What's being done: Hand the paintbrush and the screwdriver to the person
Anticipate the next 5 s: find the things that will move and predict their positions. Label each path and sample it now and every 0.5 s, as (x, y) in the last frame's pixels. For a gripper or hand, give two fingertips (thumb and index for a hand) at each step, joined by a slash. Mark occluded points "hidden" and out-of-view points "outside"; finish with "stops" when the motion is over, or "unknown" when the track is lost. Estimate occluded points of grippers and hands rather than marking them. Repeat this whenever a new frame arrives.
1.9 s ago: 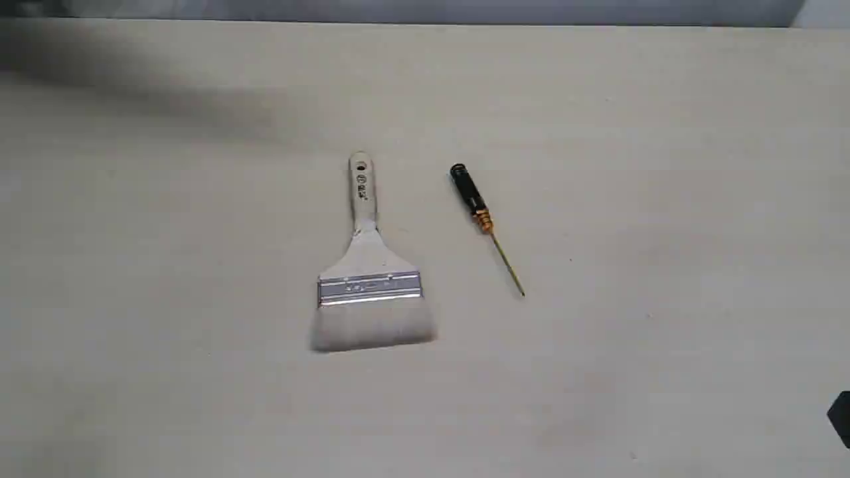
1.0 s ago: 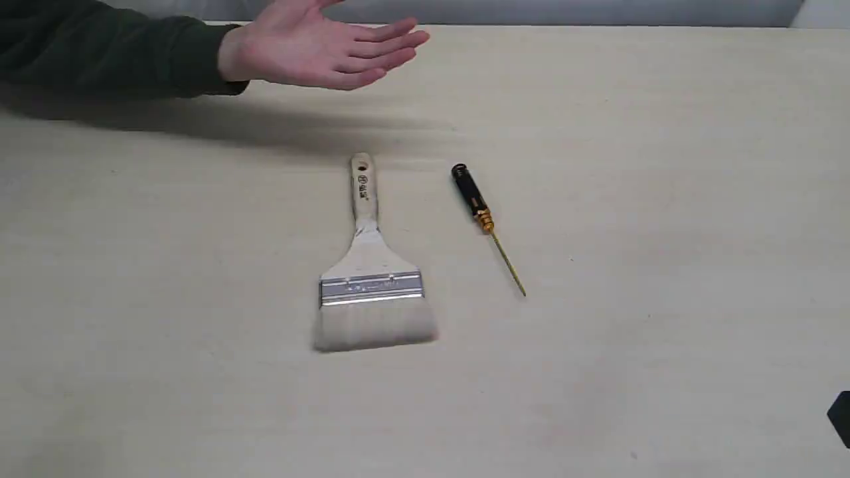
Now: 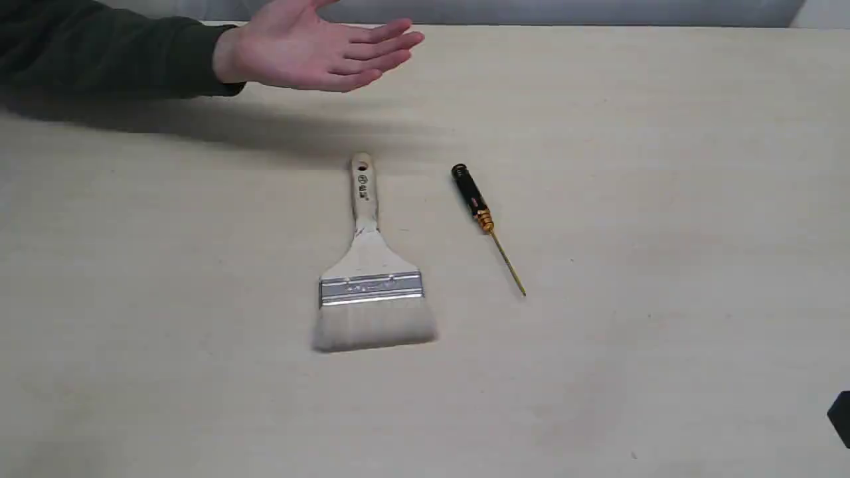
person's hand: (339, 0)/(410, 23) (331, 0)/(404, 13) (329, 0)/(401, 11) (328, 0)/(400, 12) (327, 0)/(401, 8) (325, 0)/(402, 4) stops

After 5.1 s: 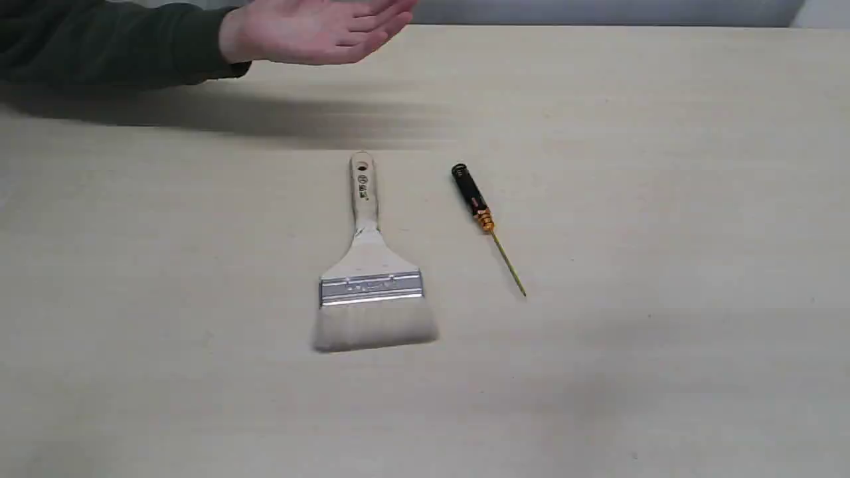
black and gold screwdriver: (486, 226) (486, 226) (486, 226) (486, 226) (486, 226) (488, 226) (494, 226) (509, 206) (498, 127) (443, 56) (385, 20)
person's hand: (333, 0)/(405, 0) (335, 0)/(406, 0) (336, 0)/(407, 0) (336, 0)/(408, 0) (338, 0)/(411, 3) (347, 0)/(417, 12) (366, 0)/(429, 26) (371, 0)/(431, 31) (368, 0)/(429, 31) (361, 0)/(428, 29) (354, 0)/(427, 25)
robot's right gripper: outside (540, 24)/(545, 24) (468, 114)/(502, 106) (461, 179)/(495, 170) (457, 201)/(497, 189) (444, 217)/(485, 200) (473, 218)/(490, 210) (488, 196)/(506, 188) (470, 109)/(490, 102) (389, 17)/(410, 10) outside

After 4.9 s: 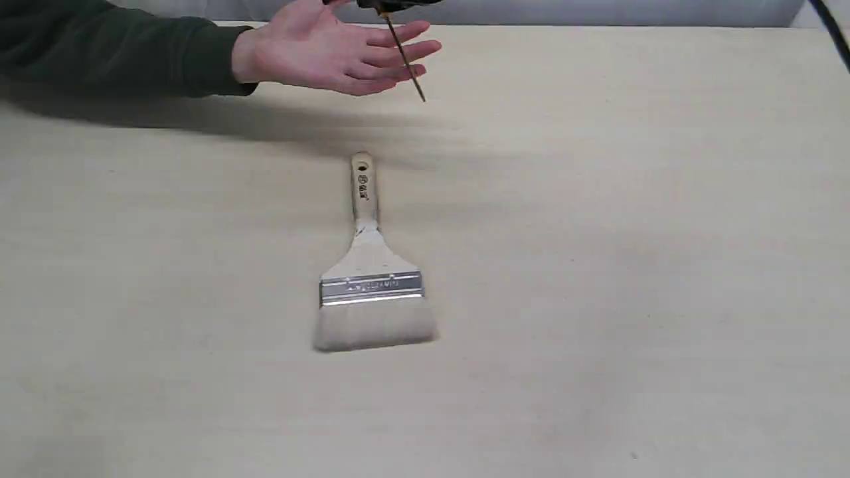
black and gold screwdriver: (386, 19) (377, 25) (368, 31) (367, 33) (352, 39) (316, 39) hidden hidden hidden hidden hidden
person's hand: (355, 0)/(428, 25) (349, 0)/(426, 23) (344, 0)/(424, 20) (342, 1)/(417, 20) (343, 3)/(392, 16) (335, 0)/(361, 13) outside outside outside outside (363, 0)/(441, 3)
robot's right gripper: outside (353, 7)/(372, 1) (341, 15)/(384, 4) outside (345, 20)/(392, 8) (374, 28)/(424, 12) (420, 167)/(467, 148) (379, 213)/(426, 197) (346, 221)/(392, 208) (346, 240)/(395, 223) (340, 236)/(392, 222)

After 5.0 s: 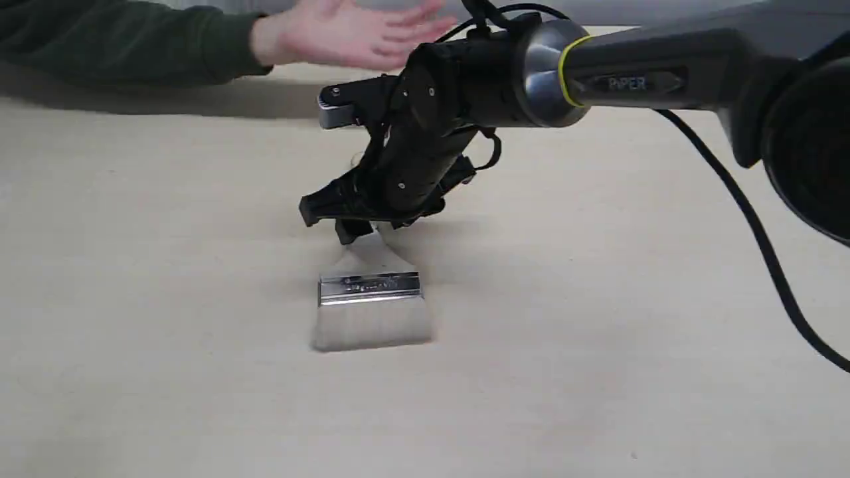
wide white paintbrush: (369, 262) (369, 262) (390, 274) (414, 293) (437, 291) (431, 276) (418, 200) (405, 124) (400, 80) (396, 48) (396, 51)
person's hand: (363, 0)/(441, 3) (381, 0)/(448, 23) (388, 2)/(450, 33) (390, 3)/(452, 41) (394, 1)/(453, 41) (392, 5)/(448, 51) (377, 8)/(444, 52) (364, 11)/(441, 52) (363, 11)/(442, 44) stops
robot's right gripper: (340, 236)/(392, 222) (338, 236)/(390, 225) (354, 236)/(394, 224) (382, 268)/(421, 251) (392, 268)/(414, 257) (380, 246)/(403, 234) (372, 179)/(398, 167) (345, 43)/(374, 32) (349, 1)/outside (361, 3)/outside (368, 11)/(394, 4)

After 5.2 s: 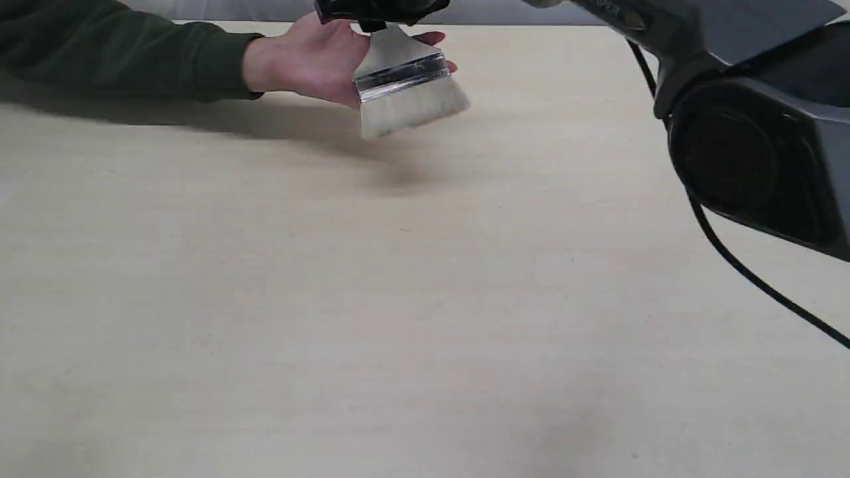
wide white paintbrush: (396, 49) (394, 50) (369, 36) (266, 9) (103, 62) (9, 175) (3, 183) hidden hidden hidden hidden
person's hand: (359, 8)/(444, 36) (369, 12)/(432, 32) (348, 0)/(376, 9) (231, 0)/(269, 0) (73, 60)/(90, 63) (7, 181)/(0, 190) outside outside outside outside outside
robot's right gripper: (359, 14)/(402, 2) outside outside (471, 5)/outside (619, 125)/(625, 123) (764, 179)/(769, 177) outside outside (788, 295)/(793, 292) stops

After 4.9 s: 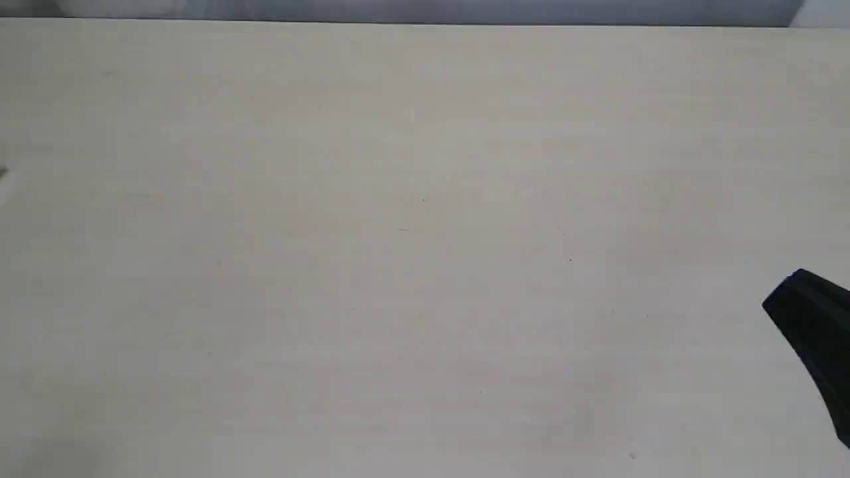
robot's right gripper: (788, 295)/(793, 292) outside outside outside outside outside outside stops

